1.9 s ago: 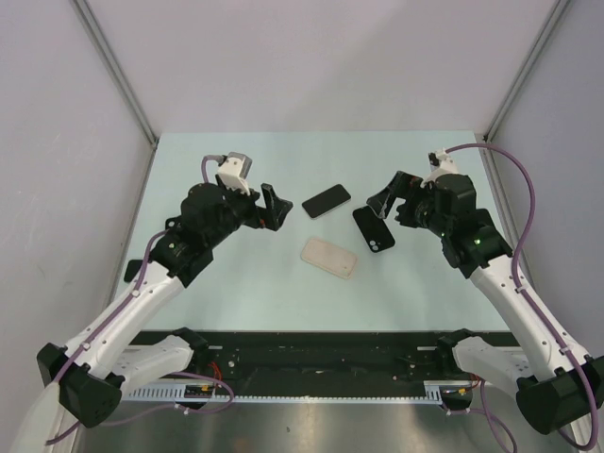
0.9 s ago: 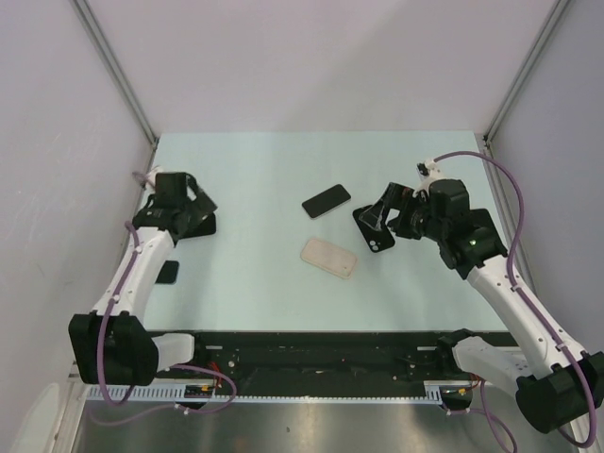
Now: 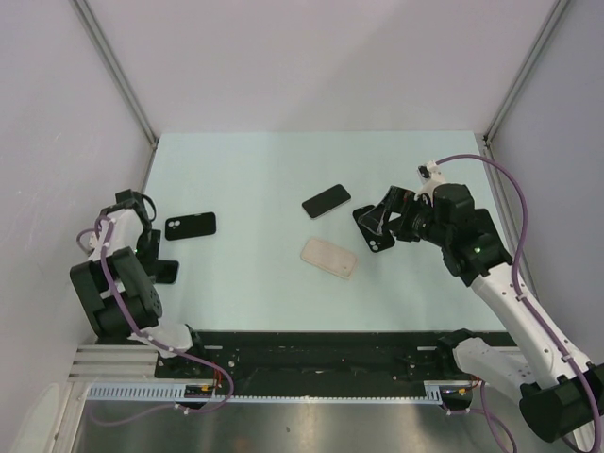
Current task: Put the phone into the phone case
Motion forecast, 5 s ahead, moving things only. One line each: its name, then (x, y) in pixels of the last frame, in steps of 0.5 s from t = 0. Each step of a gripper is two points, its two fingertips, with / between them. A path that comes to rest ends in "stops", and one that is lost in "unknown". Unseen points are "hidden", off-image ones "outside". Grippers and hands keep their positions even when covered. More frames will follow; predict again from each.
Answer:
robot's left gripper: (150, 283)/(153, 255) (152, 286)/(155, 260) (157, 287)/(160, 260) (156, 285)/(161, 260) (176, 280)/(186, 255) (164, 283)/(173, 256) (162, 280)/(172, 254) (163, 280)/(170, 262) (188, 278)/(198, 263) (183, 269)/(202, 244) (163, 281)/(175, 255)
robot's right gripper: (360, 219)/(385, 224) (362, 219)/(386, 224) (367, 218)/(393, 223) (369, 217)/(395, 222) (370, 219)/(397, 224) (374, 220)/(400, 225) (376, 221)/(403, 225) (377, 221)/(404, 226) (372, 222)/(399, 228) (355, 228)/(379, 235) (355, 225)/(379, 231)

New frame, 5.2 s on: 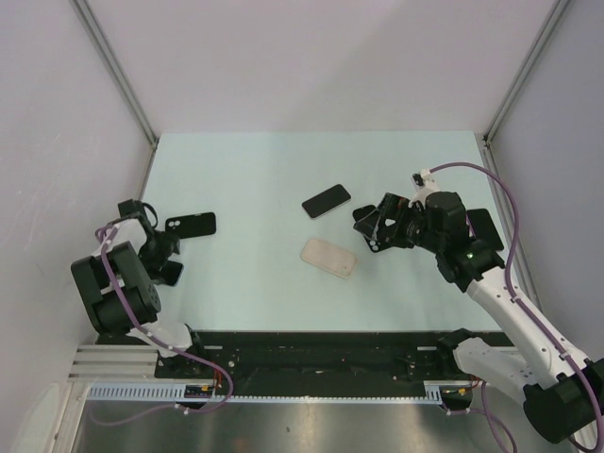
black smartphone: (155, 268) (155, 267) (156, 267) (156, 267) (176, 264) (212, 260) (254, 268) (267, 271) (272, 273) (284, 270) (320, 261)
robot's left gripper: (164, 282)/(176, 256) (163, 285)/(175, 259) (160, 287)/(173, 261) (163, 287)/(174, 263) (170, 286)/(181, 266) (221, 278)/(239, 263) (253, 285)/(271, 275) (261, 289)/(278, 280) (264, 289)/(281, 281) (266, 284)/(288, 277) (265, 216)/(288, 212)
robot's right gripper: (356, 225)/(380, 230) (359, 224)/(383, 229) (359, 224)/(383, 229) (361, 224)/(385, 228) (360, 224)/(384, 229) (345, 229)/(367, 236) (306, 245)/(321, 250) (284, 265)/(296, 271) (277, 267)/(283, 270) (286, 268)/(286, 268) (342, 243)/(342, 243)

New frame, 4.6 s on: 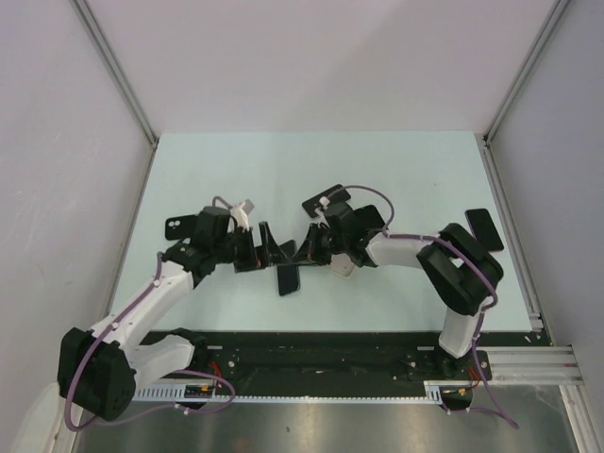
black smartphone: (288, 268) (333, 258) (371, 250) (383, 249) (384, 250) (382, 252) (378, 254) (362, 257) (339, 259) (329, 264) (324, 267)
beige phone case: (329, 258) (329, 258) (329, 258) (329, 259) (329, 266) (329, 273) (327, 263) (319, 263) (317, 267) stops
robot's left gripper: (266, 265)/(288, 260) (269, 225)/(289, 219) (297, 223)/(317, 225) (316, 236)/(331, 243) (313, 251)/(325, 258) (314, 264)/(318, 266) (310, 265)/(310, 265) (295, 286)/(312, 284) (294, 265)/(294, 265) (299, 277)/(299, 277) (304, 278)/(304, 278)
robot's right gripper: (293, 262)/(293, 262) (359, 241)/(359, 241) (377, 247)/(377, 247) (390, 246)/(390, 246) (390, 248)/(390, 248) (388, 249)/(388, 249) (385, 250)/(385, 250) (372, 256)/(372, 256) (345, 255)/(345, 255) (334, 259)/(334, 259) (328, 264)/(328, 264)

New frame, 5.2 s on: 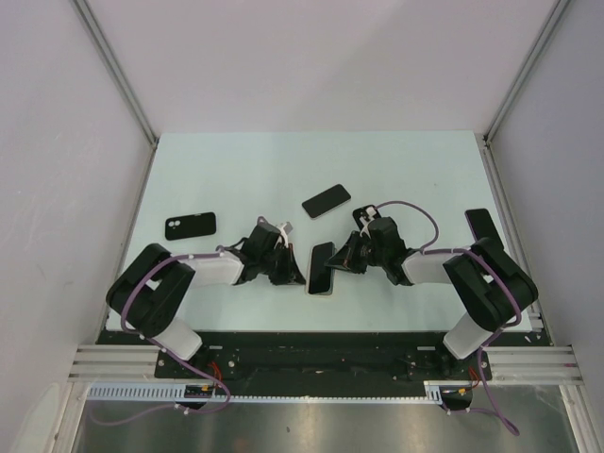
robot's left gripper: (305, 282)/(305, 282) (308, 287)/(308, 287) (297, 279)/(305, 278) (298, 272)/(308, 271) (302, 270)/(313, 268) (308, 269)/(317, 267) (310, 269)/(316, 268) (312, 274)/(315, 273) stops
robot's right gripper: (327, 264)/(327, 264) (325, 264)/(325, 264) (324, 265)/(327, 267) (328, 263)/(336, 267) (332, 263)/(341, 267) (325, 268)/(336, 271) (323, 266)/(336, 271) (330, 261)/(337, 268) (331, 267)/(333, 273) stops

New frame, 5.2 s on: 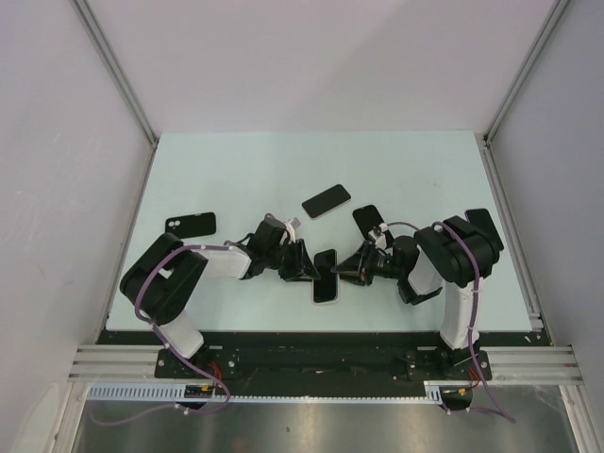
black smartphone: (326, 276) (326, 276) (326, 276) (326, 275) (327, 274) (329, 269) (326, 249) (324, 254) (323, 256) (323, 254) (325, 263)
beige phone case: (326, 277) (326, 277) (326, 277) (326, 276) (327, 275) (329, 270) (326, 250) (324, 255) (323, 256) (323, 255) (325, 264)
robot's left gripper: (313, 279)/(320, 277) (314, 279)/(321, 277) (314, 280)/(323, 277) (316, 280)/(324, 278) (316, 281)/(325, 278) (307, 283)/(318, 279) (315, 263)/(323, 261) stops
robot's right gripper: (331, 268)/(333, 272) (332, 269)/(333, 272) (331, 268)/(333, 273) (332, 269)/(332, 270) (331, 267)/(332, 268) (335, 263)/(336, 263) (332, 240)/(332, 240) (331, 248)/(331, 250) (336, 273)/(335, 273) (332, 278)/(332, 278) (333, 277)/(334, 278)

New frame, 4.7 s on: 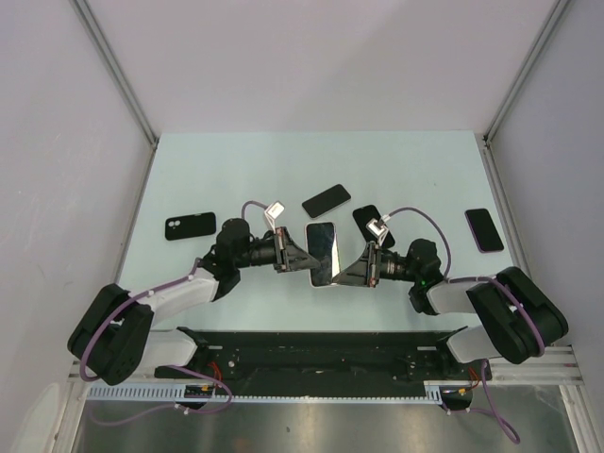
black smartphone: (323, 254) (326, 268) (329, 278) (332, 279) (334, 277) (336, 272) stops
beige phone case: (323, 255) (326, 269) (329, 279) (332, 280) (334, 278) (336, 273) stops
robot's left gripper: (319, 262)/(319, 262) (318, 267)/(319, 267) (324, 288)/(324, 288) (327, 287)/(327, 287) (328, 287)/(328, 287) (331, 278)/(331, 278) (329, 277)/(334, 276) (305, 268)/(324, 262) (224, 229)/(236, 215) (199, 217)/(208, 203) (204, 218)/(213, 207)
robot's right gripper: (333, 279)/(333, 279) (334, 273)/(338, 274) (341, 254)/(346, 254) (344, 252)/(345, 252) (343, 253)/(347, 254) (356, 242)/(374, 243) (361, 250)/(383, 253) (360, 254)/(381, 257) (359, 257)/(379, 258) stops

